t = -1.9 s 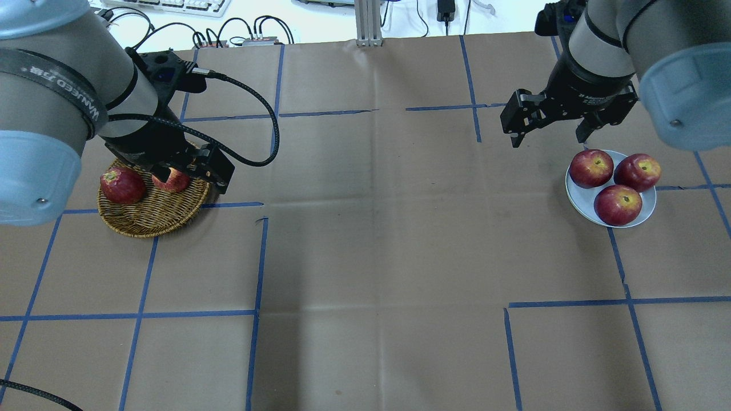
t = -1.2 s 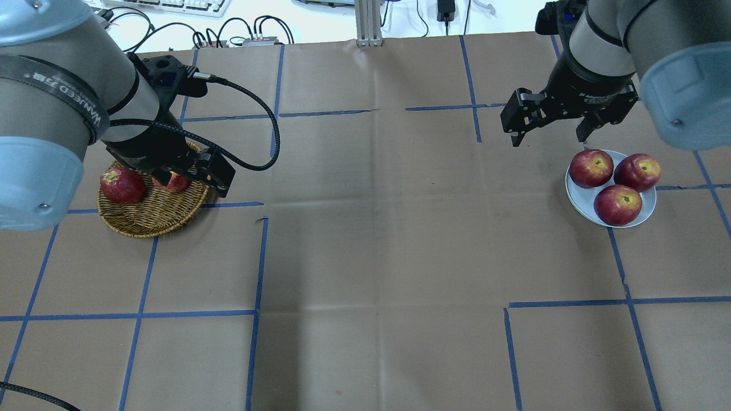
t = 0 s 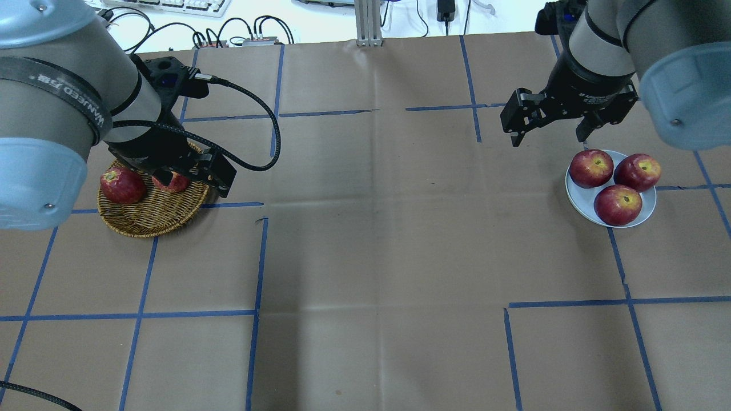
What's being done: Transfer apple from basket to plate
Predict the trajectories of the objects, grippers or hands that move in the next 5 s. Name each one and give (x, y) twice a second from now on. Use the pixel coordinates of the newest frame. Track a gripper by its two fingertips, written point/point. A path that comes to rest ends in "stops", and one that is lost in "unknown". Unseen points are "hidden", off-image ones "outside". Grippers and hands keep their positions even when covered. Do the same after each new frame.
red-yellow apple: (170, 176) (170, 176) (170, 176) (170, 176) (170, 176) (171, 176) (176, 173) (200, 153) (273, 164) (336, 184) (361, 194)
robot's left gripper: (173, 181)/(225, 191) (171, 179)/(223, 188) (166, 165)/(209, 178) (148, 156)/(183, 170) (150, 159)/(182, 173) (160, 173)/(188, 186) (164, 174)/(181, 182) (184, 149)/(204, 157) (270, 160)/(293, 164) (333, 189)/(356, 191) (350, 195)/(372, 196)

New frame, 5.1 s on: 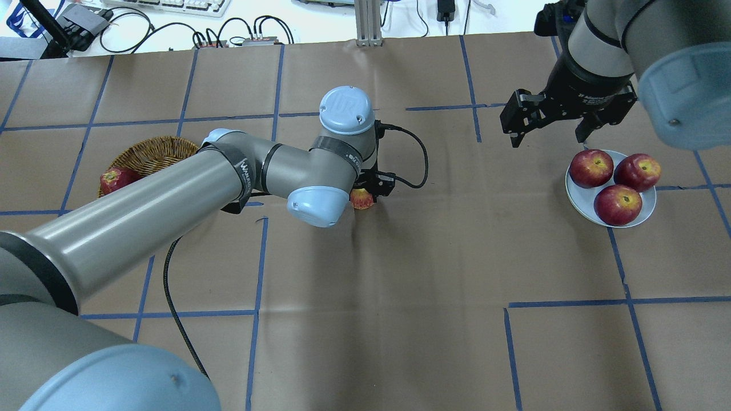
red-yellow apple: (362, 194) (361, 193) (361, 192) (361, 192) (361, 192) (361, 192) (366, 189) (376, 184) (407, 174) (511, 152) (607, 152)
robot's left gripper: (351, 195)/(373, 197) (344, 191)/(384, 193) (331, 170)/(374, 173) (269, 159)/(322, 166) (221, 176)/(280, 186) (205, 175)/(263, 187) (199, 174)/(257, 186) stops
robot's right gripper: (516, 141)/(576, 137) (516, 141)/(575, 137) (514, 140)/(574, 137) (468, 144)/(524, 141) (393, 153)/(442, 153) (358, 171)/(400, 173) (347, 186)/(386, 188) (351, 191)/(383, 192) (389, 170)/(414, 170) (491, 150)/(518, 148) (595, 151)/(623, 148)

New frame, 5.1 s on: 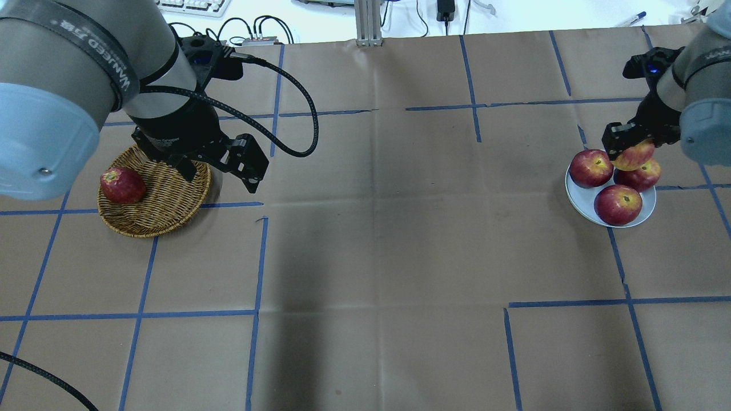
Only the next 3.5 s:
red-yellow apple: (633, 153) (635, 163) (637, 172) (632, 169) stops
robot's right gripper: (613, 154)/(641, 151) (623, 170)/(649, 167) (620, 174)/(646, 171) (617, 164)/(662, 159) (608, 138)/(657, 132) (550, 147)/(607, 145) (515, 151)/(574, 149) (513, 145)/(573, 142)

